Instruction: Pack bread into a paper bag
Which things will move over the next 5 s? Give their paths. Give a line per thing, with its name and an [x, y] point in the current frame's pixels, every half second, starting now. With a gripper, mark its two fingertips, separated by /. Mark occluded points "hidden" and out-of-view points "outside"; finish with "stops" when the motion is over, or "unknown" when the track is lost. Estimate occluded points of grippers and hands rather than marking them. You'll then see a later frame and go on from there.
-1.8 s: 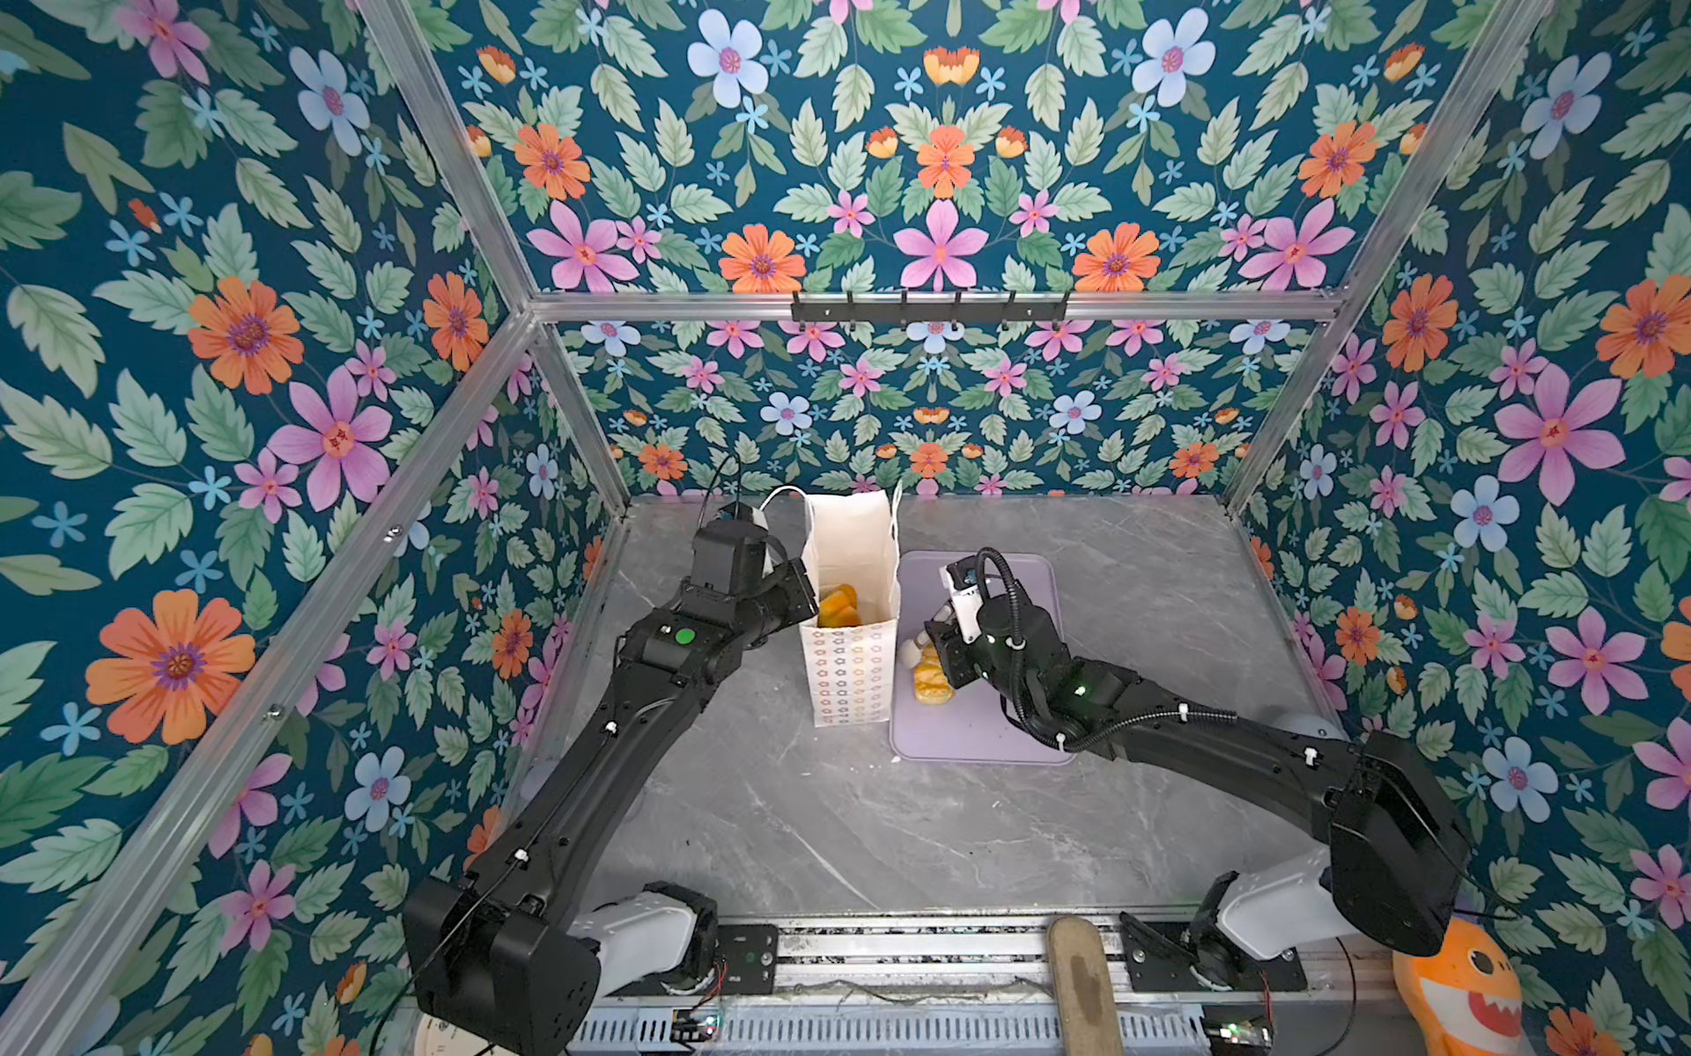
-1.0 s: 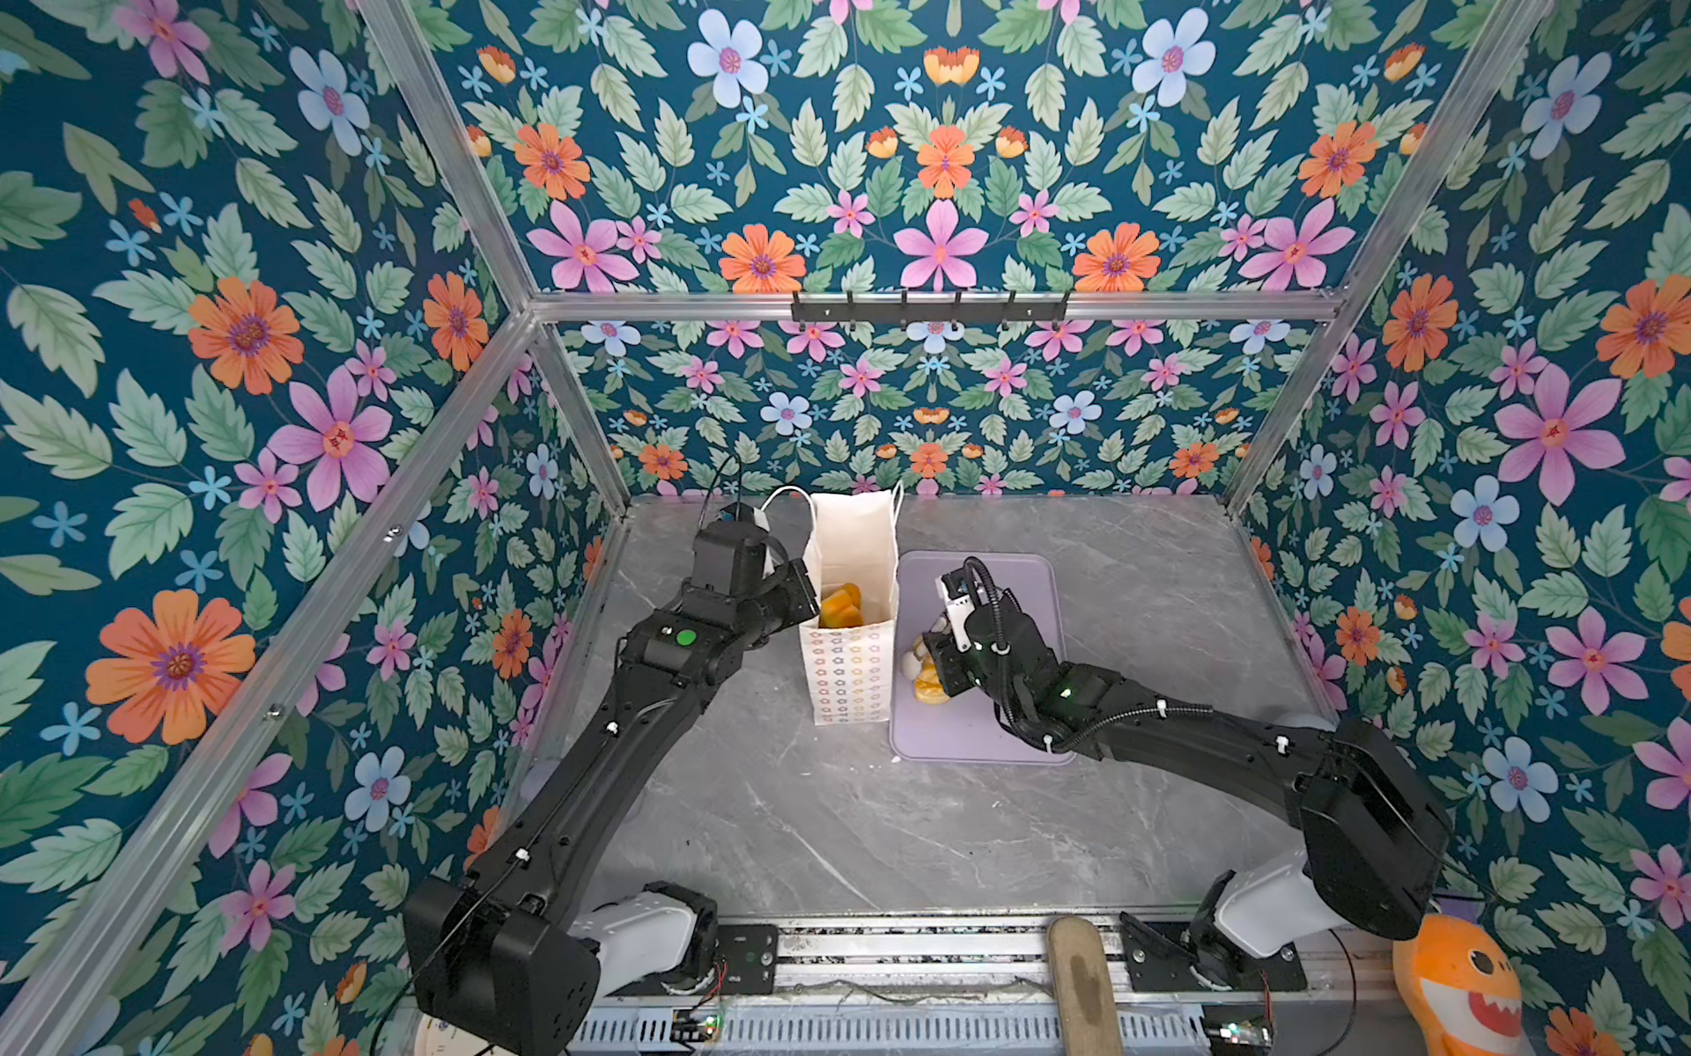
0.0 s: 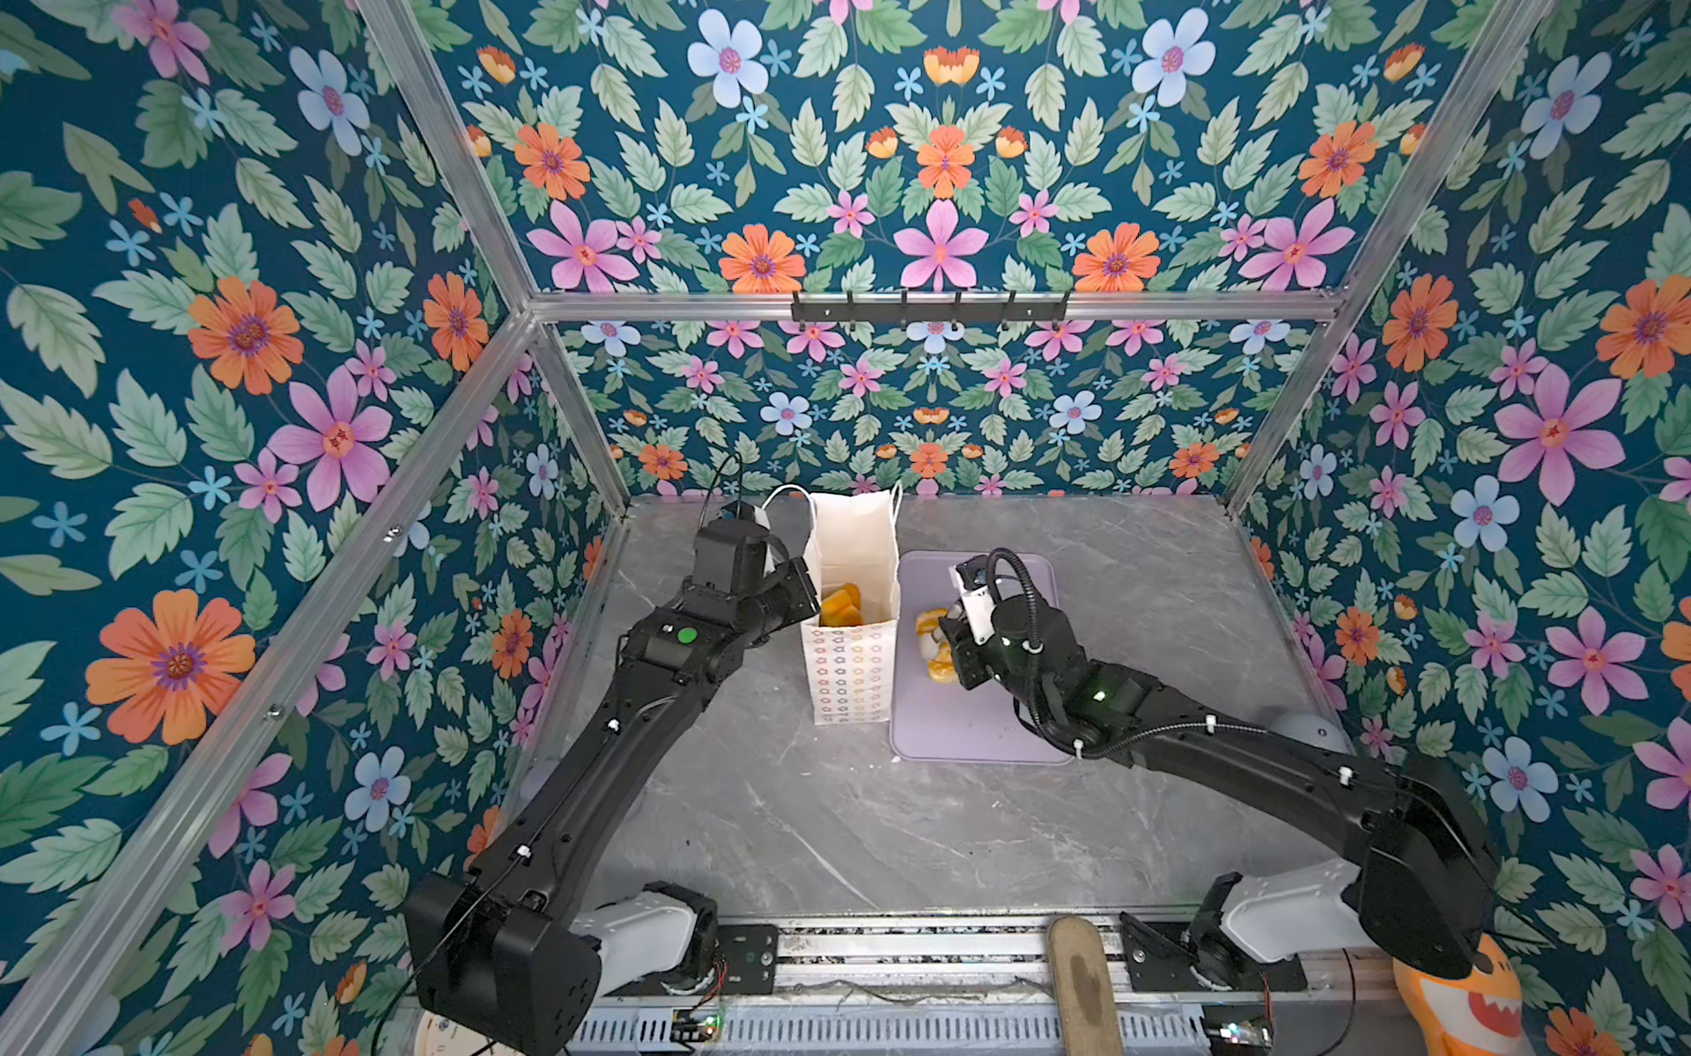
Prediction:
golden ridged bread: [938, 647] [951, 528] [885, 491] [832, 483] [845, 528] [849, 558] [849, 579] [847, 591] [845, 598] [849, 601] [858, 605]
white-tipped metal tongs: [954, 639] [988, 525] [927, 496] [877, 486] [877, 523] [872, 549] [864, 569] [858, 576] [855, 577] [853, 569] [851, 555]
robot's right gripper: [941, 623]/[964, 611] [972, 533]/[999, 516] [929, 494]/[955, 471] [878, 486]/[903, 463] [864, 521]/[887, 503] [869, 541]/[893, 524] [856, 565]/[879, 547] [845, 579]/[866, 562] [843, 582]/[864, 565] [837, 581]/[866, 557] [842, 565]/[873, 538]

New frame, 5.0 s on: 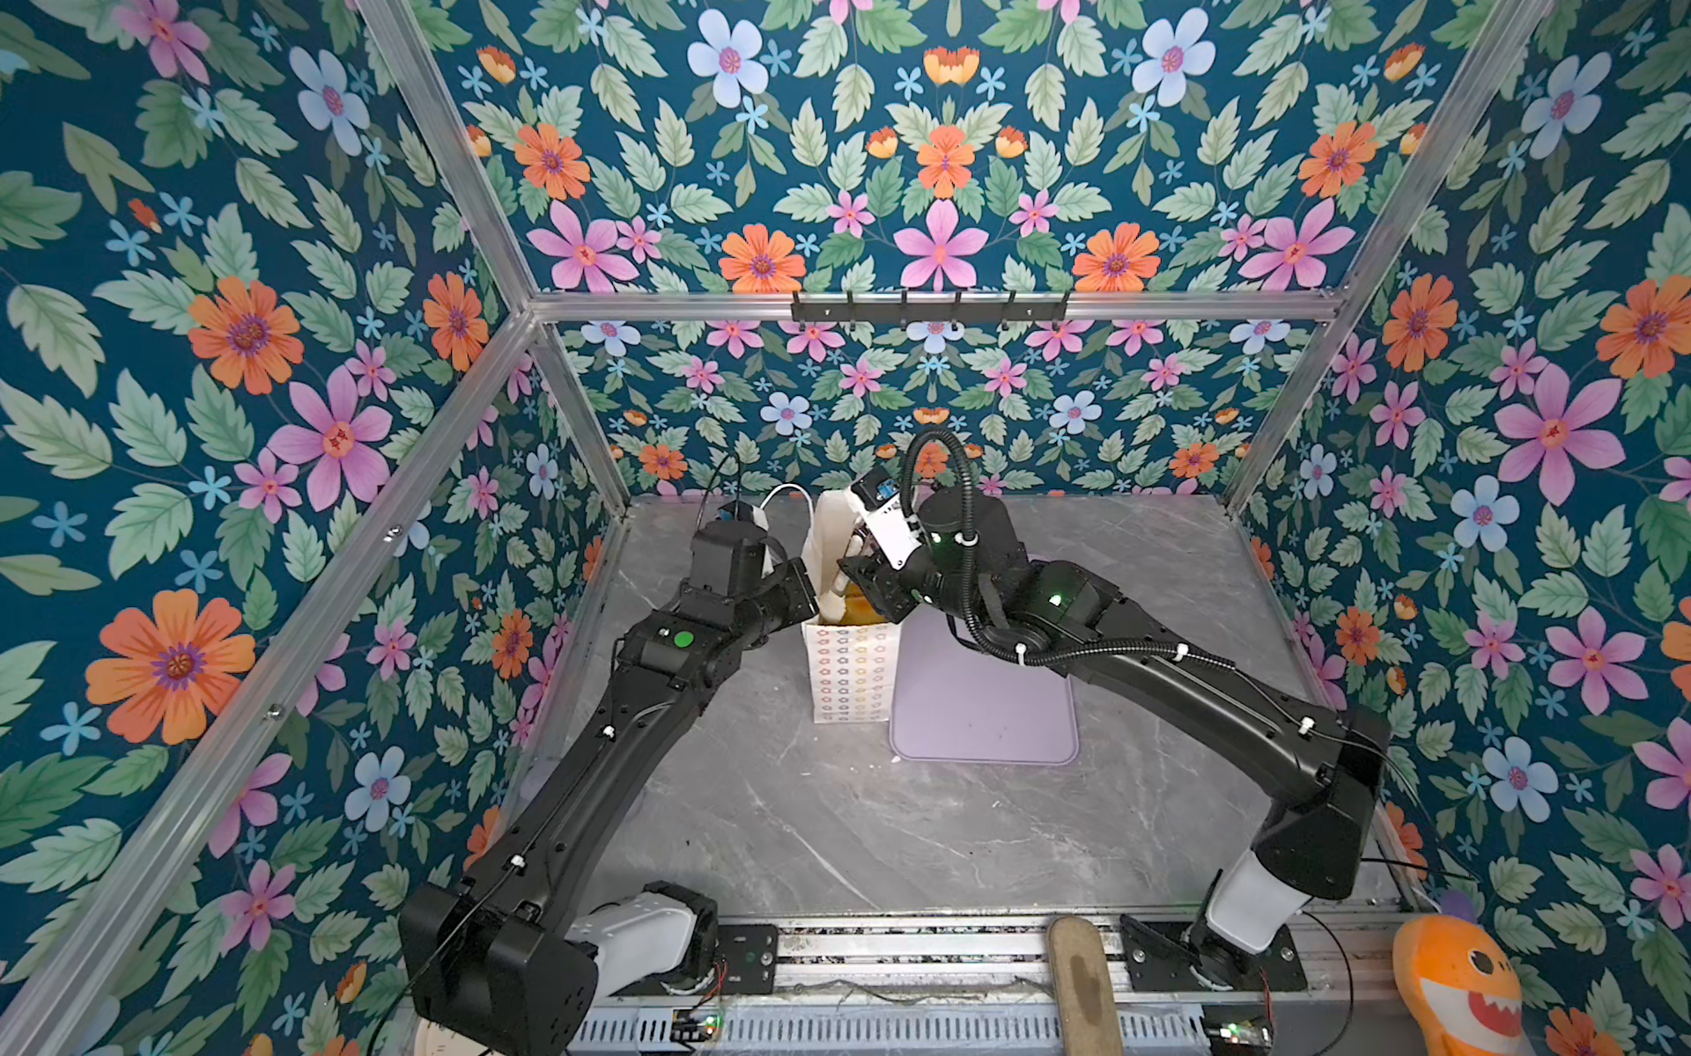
white-tipped metal tongs: [851, 554] [858, 539] [880, 508] [934, 494] [952, 597] [920, 744] [921, 770] [922, 784] stops
robot's left gripper: [806, 581]/[807, 581] [805, 580]/[806, 580] [805, 581]/[806, 581] [800, 576]/[809, 572] [777, 560]/[808, 549] [770, 564]/[805, 552] [762, 566]/[799, 555] [743, 557]/[781, 547] [606, 594]/[659, 566] [604, 664]/[665, 629] [619, 676]/[682, 647]
robot's right gripper: [842, 562]/[873, 535] [855, 523]/[877, 501] [866, 510]/[889, 486] [932, 475]/[957, 446] [970, 492]/[996, 464] [993, 505]/[1015, 486] [994, 568]/[1020, 550] [1012, 572]/[1040, 557] [1117, 581]/[1154, 584] [1130, 622]/[1195, 633] [1136, 629]/[1203, 637]

